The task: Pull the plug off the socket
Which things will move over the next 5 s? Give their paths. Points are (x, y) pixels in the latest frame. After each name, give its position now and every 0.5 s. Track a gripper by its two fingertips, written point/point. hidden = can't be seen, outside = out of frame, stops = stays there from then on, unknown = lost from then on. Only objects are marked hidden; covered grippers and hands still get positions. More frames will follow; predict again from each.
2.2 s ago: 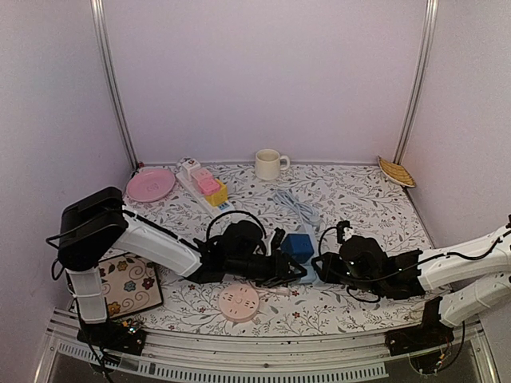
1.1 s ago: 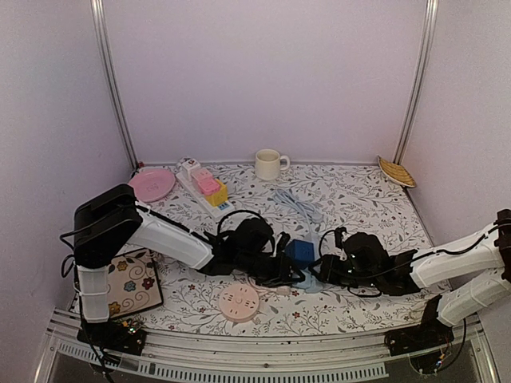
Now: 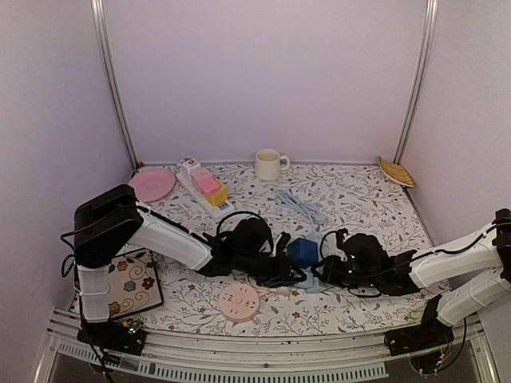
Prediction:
light blue plug: (305, 279) (305, 274) (303, 270) (289, 264) (265, 255) (239, 249) (232, 254) (228, 259) stops
dark blue cube socket: (302, 252) (303, 246) (301, 242) (306, 244) (317, 253) (309, 255) (304, 255) (303, 255) (300, 254) (295, 252) (291, 253)
pale blue power strip: (315, 263) (317, 257) (315, 253) (321, 254) (334, 259) (326, 262) (319, 264) (317, 264) (314, 262) (308, 259) (304, 259)
robot's left gripper: (297, 279)/(303, 277) (298, 273)/(303, 271) (294, 271)/(300, 269) (290, 271)/(296, 269) (265, 259)/(271, 257) (231, 245)/(237, 243) (223, 253)/(234, 250) (211, 245)/(231, 240) (229, 250)/(253, 244) (260, 257)/(283, 250) (270, 258)/(293, 250)
robot's right gripper: (314, 268)/(321, 270) (316, 261)/(323, 263) (314, 258)/(321, 260) (329, 263)/(337, 264) (332, 266)/(340, 267) (320, 266)/(328, 266) (316, 268)/(324, 268) (316, 268)/(324, 268) (313, 269)/(321, 269) (308, 265)/(316, 265) (303, 267)/(311, 267)

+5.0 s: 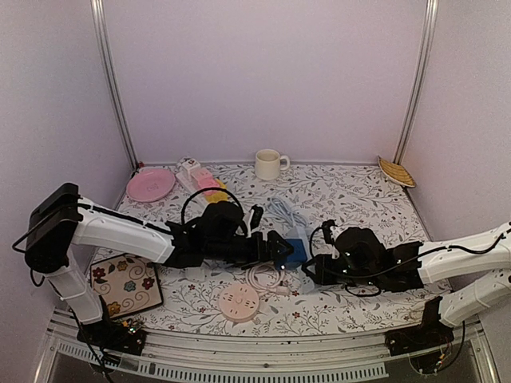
dark blue cube socket: (291, 253) (289, 251) (285, 254) (284, 252) (283, 251) (282, 249) (280, 250) (278, 254) (290, 256) (307, 260) (313, 273)
pale blue power strip: (304, 259) (303, 259) (299, 261) (298, 259) (297, 258) (297, 255) (307, 250) (338, 238) (369, 230) (378, 237) (376, 244)
robot's left gripper: (270, 258)/(293, 250) (281, 255)/(294, 248) (276, 258)/(289, 251) (275, 257)/(287, 249) (274, 256)/(286, 248) (273, 253)/(285, 246) (271, 254)/(284, 246) (269, 256)/(282, 250) (284, 257)/(298, 252) (301, 266)/(316, 262) (306, 273)/(321, 270)
robot's right gripper: (303, 267)/(311, 267) (301, 266)/(309, 267) (299, 267)/(306, 267) (300, 265)/(307, 265) (301, 264)/(308, 264) (301, 261)/(308, 261) (298, 260)/(306, 260) (333, 246)/(342, 246) (372, 226)/(379, 229) (375, 237)/(382, 241) (372, 231)/(387, 238)

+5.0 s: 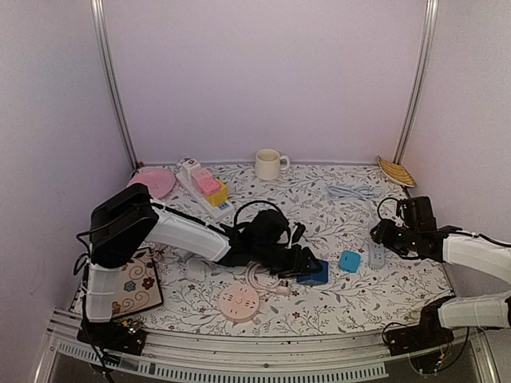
dark blue cube socket: (312, 272) (321, 283) (327, 286) (327, 295) (322, 305) stops
robot's left gripper: (305, 272)/(320, 269) (312, 279)/(331, 277) (313, 278)/(336, 277) (330, 275)/(354, 277) (319, 270)/(344, 274) (246, 211)/(273, 208) (189, 183)/(211, 170) (189, 189)/(207, 174) (198, 190)/(212, 177) (203, 192)/(213, 181) (207, 188)/(211, 184)
robot's right gripper: (372, 231)/(386, 239) (372, 227)/(387, 236) (369, 228)/(385, 237) (368, 229)/(383, 238) (365, 230)/(381, 238) (357, 229)/(378, 240) (358, 226)/(379, 238) (363, 208)/(382, 220) (371, 185)/(389, 197) (370, 188)/(389, 200) (369, 191)/(388, 204)

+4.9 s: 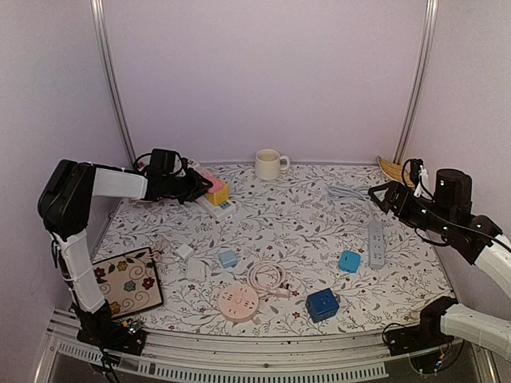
white power strip: (207, 196) (215, 200) (257, 224) (277, 239) (282, 243) stops
flat pink plug: (212, 185) (218, 189) (259, 219) (281, 237) (285, 242) (285, 243) (288, 239) (283, 229) (253, 223) (227, 230) (216, 233)
yellow cube socket: (216, 193) (223, 197) (264, 228) (286, 246) (290, 250) stops
pink cube socket: (204, 179) (211, 182) (258, 207) (280, 221) (286, 226) stops
white cube socket: (192, 168) (202, 169) (254, 188) (275, 201) (281, 205) stops
robot's left gripper: (207, 190)/(211, 185) (213, 193)/(216, 190) (252, 222)/(255, 219) (274, 240)/(277, 238) (277, 246)/(280, 244) (277, 246)/(280, 244) (278, 245)/(280, 243) (283, 233)/(285, 231) (229, 223)/(231, 221) (208, 234)/(211, 233) (209, 237)/(212, 235)
robot's right gripper: (370, 191)/(389, 204) (368, 196)/(387, 208) (357, 208)/(375, 220) (314, 240)/(335, 246) (298, 252)/(321, 257) (297, 247)/(320, 253) (295, 246)/(318, 253) (295, 246)/(318, 253) (300, 247)/(323, 254) (292, 243)/(318, 246) (279, 203)/(304, 214)

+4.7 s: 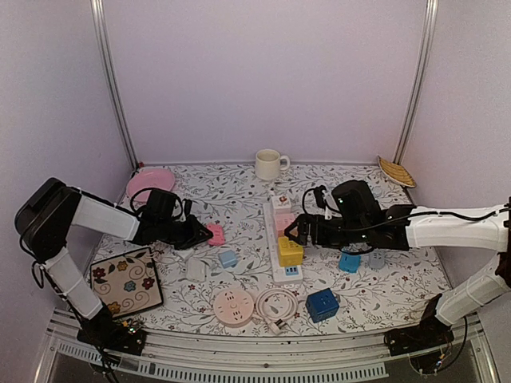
robot's left gripper: (208, 236)/(211, 235) (212, 233)/(215, 232) (211, 231)/(213, 229) (205, 231)/(219, 222) (200, 220)/(218, 211) (219, 236)/(237, 229) (232, 249)/(249, 241) (236, 249)/(252, 241) (248, 256)/(262, 246) (264, 258)/(274, 250) (271, 259)/(276, 254)
robot's right gripper: (285, 233)/(311, 237) (273, 181)/(300, 195) (274, 158)/(302, 173) (287, 211)/(316, 214) (276, 237)/(308, 233) (268, 244)/(300, 239) (276, 251)/(301, 246) (278, 251)/(299, 248) (283, 254)/(302, 252) (281, 257)/(299, 257) (280, 257)/(298, 258)

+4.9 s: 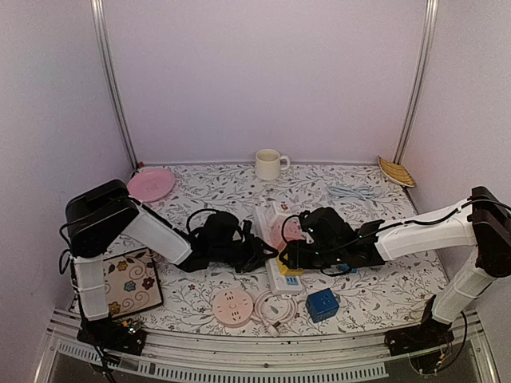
white power strip: (277, 251) (279, 252) (278, 251) (273, 250) (266, 248) (263, 249) (263, 249) (263, 249) (264, 249) (266, 249) (268, 247)
yellow cube socket: (291, 260) (294, 261) (295, 248) (303, 242) (315, 246) (313, 255) (319, 256) stops
round pink socket with cord: (234, 307) (234, 307) (231, 308) (223, 311) (212, 317) (209, 318) stops
robot's left gripper: (271, 259)/(277, 254) (271, 260)/(277, 254) (270, 257)/(277, 252) (266, 252)/(273, 248) (259, 250)/(265, 247) (257, 251)/(263, 248) (257, 252)/(263, 248) (257, 252)/(263, 248) (257, 252)/(264, 248) (260, 253)/(267, 250) (264, 252)/(270, 249)
robot's right gripper: (280, 257)/(299, 258) (283, 258)/(301, 259) (284, 237)/(301, 240) (297, 229)/(313, 233) (305, 240)/(320, 244) (304, 249)/(320, 254) (311, 247)/(335, 253) (322, 248)/(348, 254) (315, 235)/(342, 241) (286, 232)/(313, 237) (274, 236)/(299, 241)

